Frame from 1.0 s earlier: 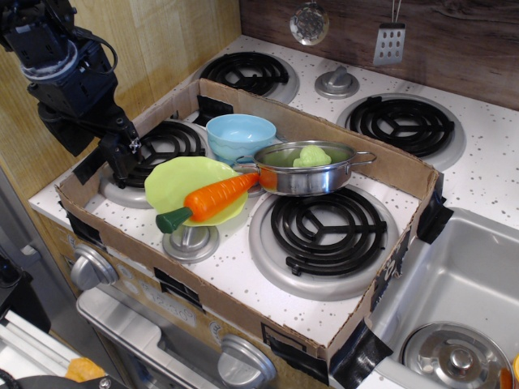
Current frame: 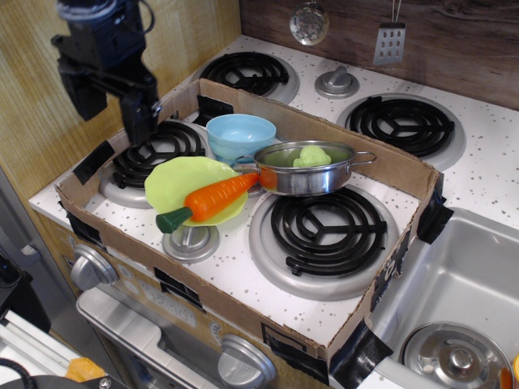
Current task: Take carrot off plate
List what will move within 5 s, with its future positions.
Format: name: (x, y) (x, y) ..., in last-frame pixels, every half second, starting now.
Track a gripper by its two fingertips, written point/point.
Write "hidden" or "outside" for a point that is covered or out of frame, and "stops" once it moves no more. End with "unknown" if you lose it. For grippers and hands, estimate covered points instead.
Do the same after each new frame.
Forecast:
orange toy carrot with green stem: (209, 201) (209, 201) (209, 201) (209, 201) (208, 200) (206, 199) (206, 196) (185, 178) (164, 160) (240, 193) (315, 226)
black robot gripper: (89, 118)/(140, 143) (157, 131)/(211, 155) (179, 172)/(235, 196) (167, 183)/(220, 207) (165, 194)/(216, 218) (166, 201)/(212, 224) (178, 207)/(212, 223) (154, 189)/(194, 207) (130, 171)/(175, 190) (207, 205)/(258, 220) (284, 240)/(341, 250)

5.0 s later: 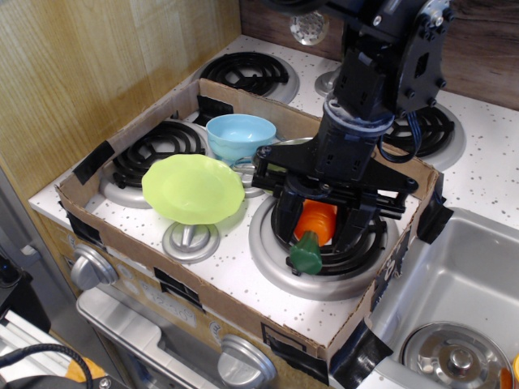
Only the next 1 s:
orange toy carrot with green stem: (315, 226) (306, 250) (294, 242)
black robot gripper: (284, 240)/(341, 250) (282, 268)/(333, 267) (281, 271)/(320, 247)

